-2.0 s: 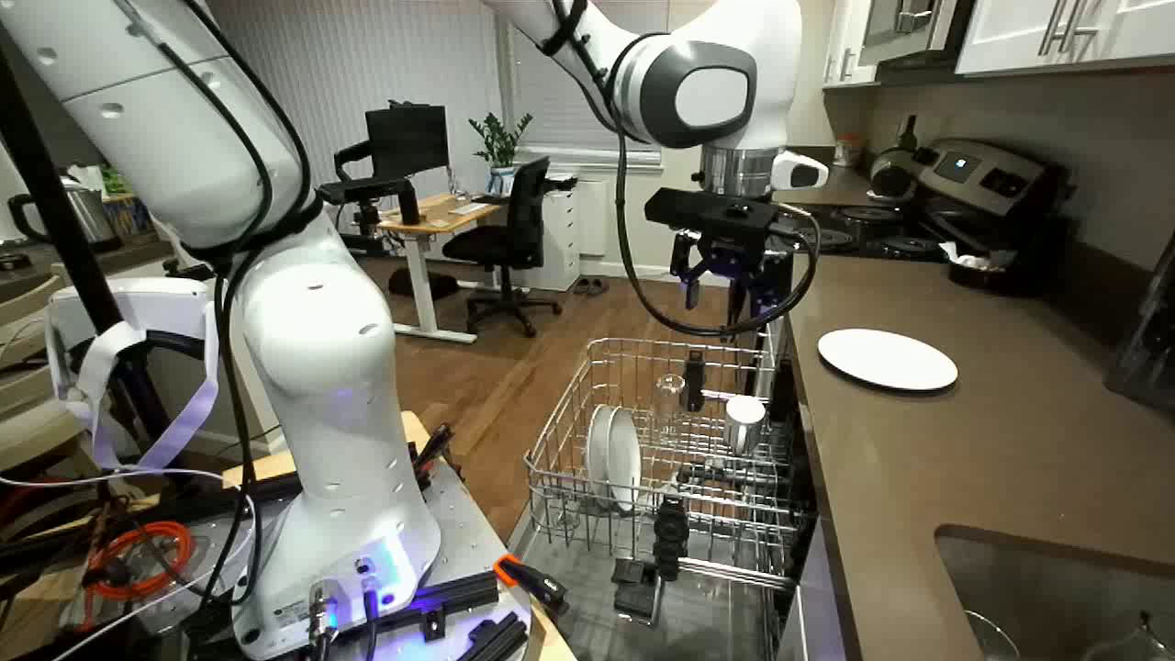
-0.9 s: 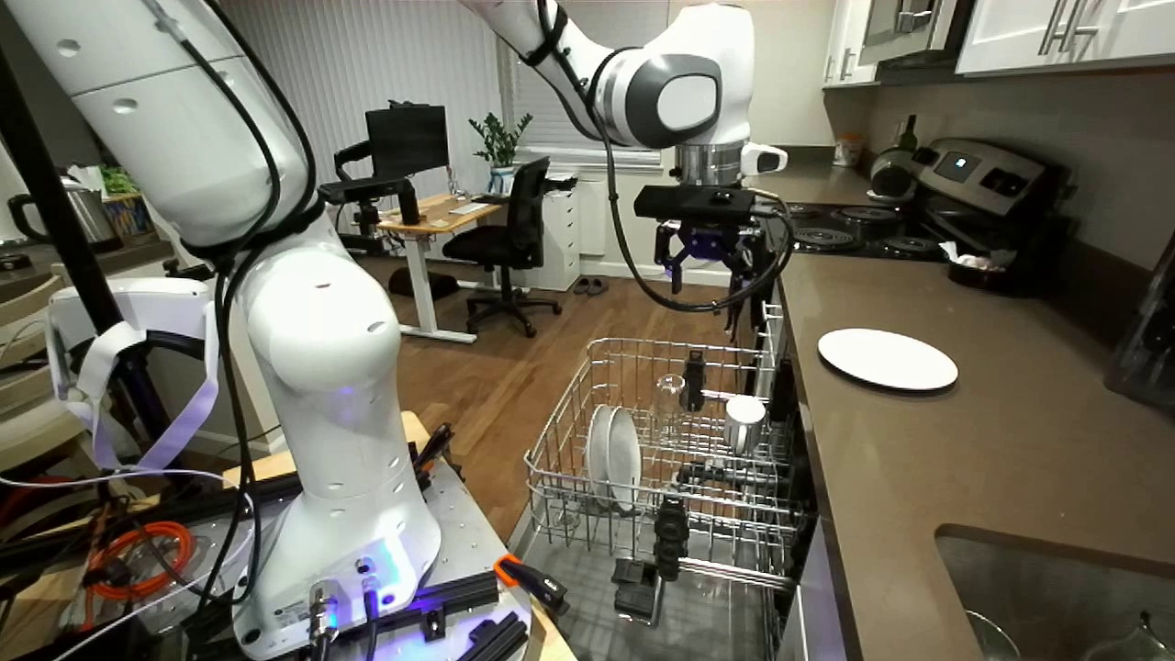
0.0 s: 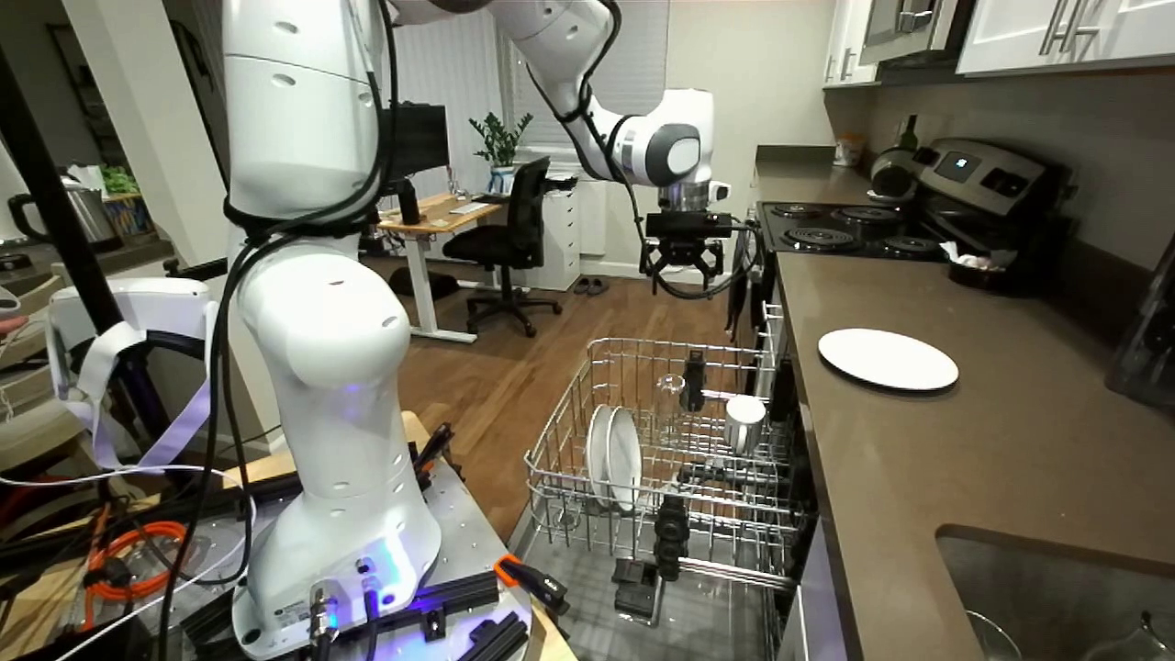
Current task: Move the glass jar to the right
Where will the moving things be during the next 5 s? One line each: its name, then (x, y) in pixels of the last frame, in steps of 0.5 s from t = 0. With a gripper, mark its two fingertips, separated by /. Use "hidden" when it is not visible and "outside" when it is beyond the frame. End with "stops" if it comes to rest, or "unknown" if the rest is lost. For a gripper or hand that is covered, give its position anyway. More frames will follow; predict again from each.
clear glass jar: (668, 408) (668, 408) (668, 408) (668, 408) (668, 408) (668, 408) (668, 408) (675, 395) (683, 383) (691, 374) (699, 365)
gripper: (702, 295)/(657, 294) (707, 300)/(664, 300) (694, 324)/(653, 323) (693, 353)/(654, 353) (693, 371)/(655, 371) (689, 390)/(651, 388) (687, 403)/(654, 401) (691, 396)/(658, 393) (700, 359)/(665, 357) (702, 347)/(665, 345) (720, 357)/(680, 353)

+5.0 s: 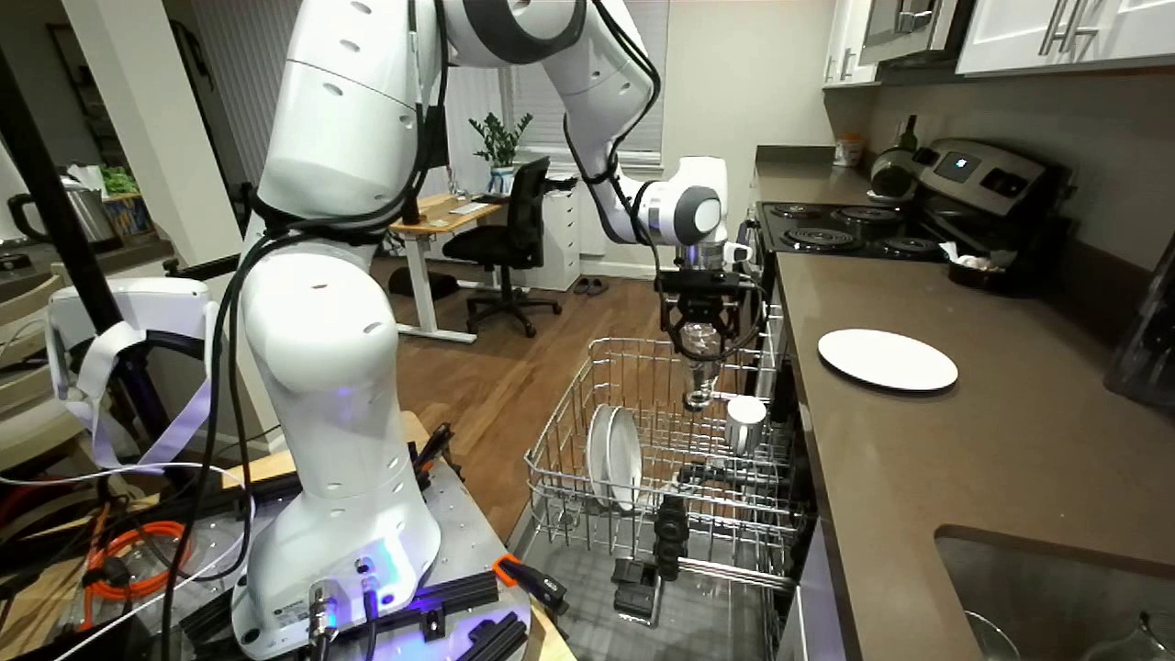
clear glass jar: (699, 365) (702, 391) (704, 417) (703, 431) (697, 441) (691, 450) (688, 454) (688, 464) (690, 472) (692, 478) (696, 481)
gripper: (720, 357)/(680, 353) (740, 391)/(697, 383) (731, 417)/(691, 404) (721, 428)/(683, 412) (718, 438)/(683, 420) (710, 447)/(677, 428) (709, 452)/(676, 433) (707, 466)/(675, 446) (706, 478)/(674, 458) stops

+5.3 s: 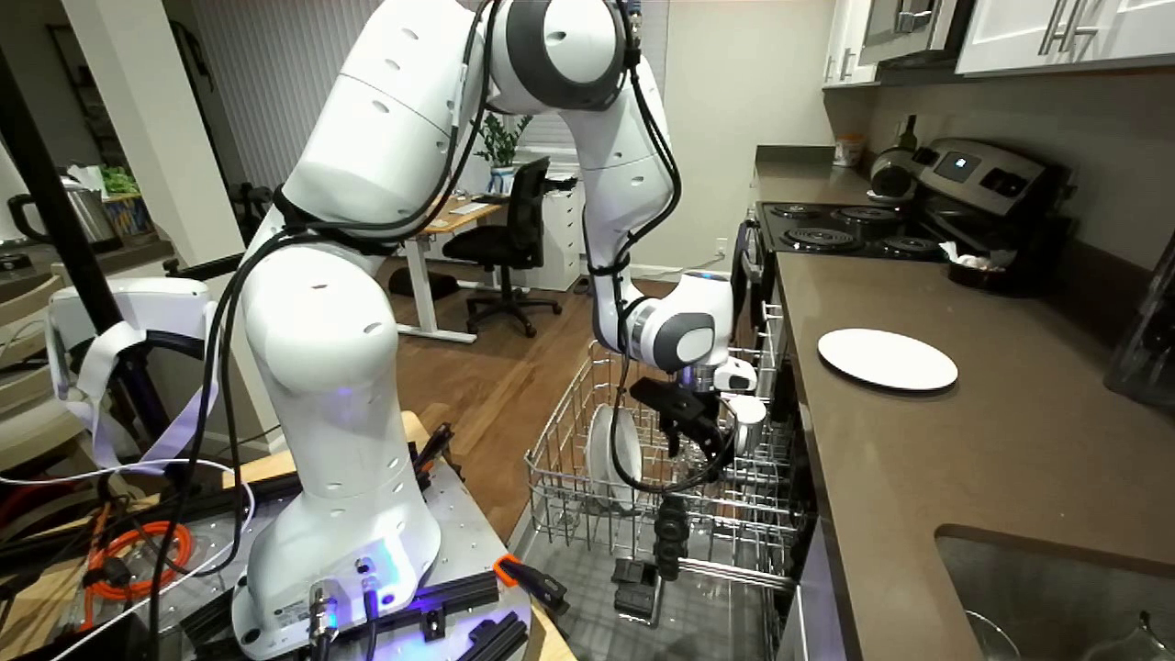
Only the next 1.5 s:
gripper: (710, 480)/(674, 458) (712, 474)/(675, 452) (718, 439)/(679, 422) (706, 400)/(664, 385)

